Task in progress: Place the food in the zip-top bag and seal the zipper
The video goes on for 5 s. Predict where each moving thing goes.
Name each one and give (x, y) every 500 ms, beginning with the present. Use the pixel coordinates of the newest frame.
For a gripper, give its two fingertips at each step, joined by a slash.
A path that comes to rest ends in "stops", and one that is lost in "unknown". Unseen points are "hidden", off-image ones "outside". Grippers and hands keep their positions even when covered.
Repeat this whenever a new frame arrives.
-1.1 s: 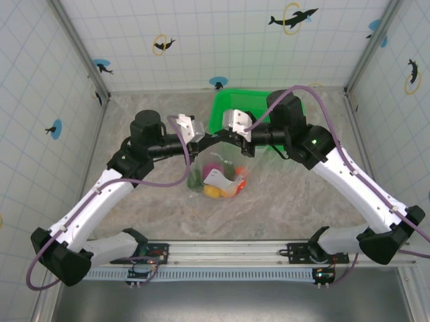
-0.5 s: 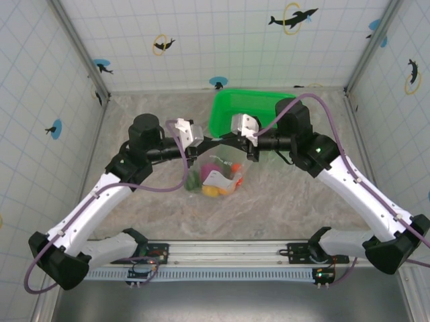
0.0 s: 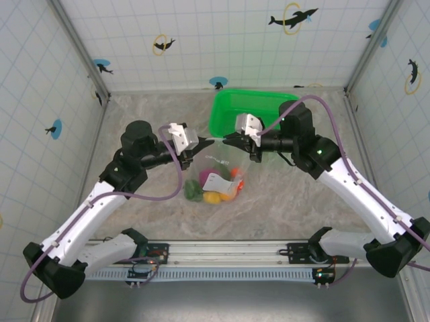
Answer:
clear zip-top bag of toy food: (216, 172) (212, 163) (209, 157) (207, 152) (205, 148) (204, 144) (182, 140) (208, 168) (222, 181) stops
robot's left gripper: (213, 141)/(213, 141) (205, 136)/(205, 136) (197, 132)/(197, 132) (187, 124)/(187, 124) (180, 121)/(180, 121) (179, 120)/(179, 120) (168, 112)/(168, 112) (231, 200)/(231, 200) (248, 197)/(253, 219) (228, 166)/(239, 188) (153, 149)/(176, 154)
robot's right gripper: (225, 141)/(225, 139) (233, 140)/(234, 138) (239, 139)/(240, 138) (246, 137)/(247, 136) (255, 135)/(256, 134) (256, 134)/(257, 132) (256, 137)/(266, 127) (264, 134)/(276, 128) (273, 140)/(297, 136) (280, 169)/(305, 165) (284, 170)/(308, 167)

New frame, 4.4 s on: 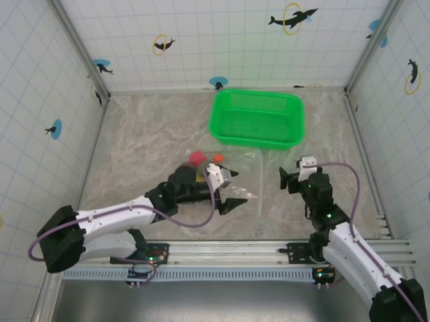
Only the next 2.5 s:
robot's left gripper: (238, 175)/(246, 199) (168, 151)/(190, 161) (124, 168)/(147, 164) (128, 167)/(150, 163) stops
robot's right gripper: (280, 168)/(305, 163) (281, 170)/(305, 165) (302, 162)/(327, 164) (301, 159)/(325, 162) (296, 164)/(320, 166) (296, 164)/(319, 166)

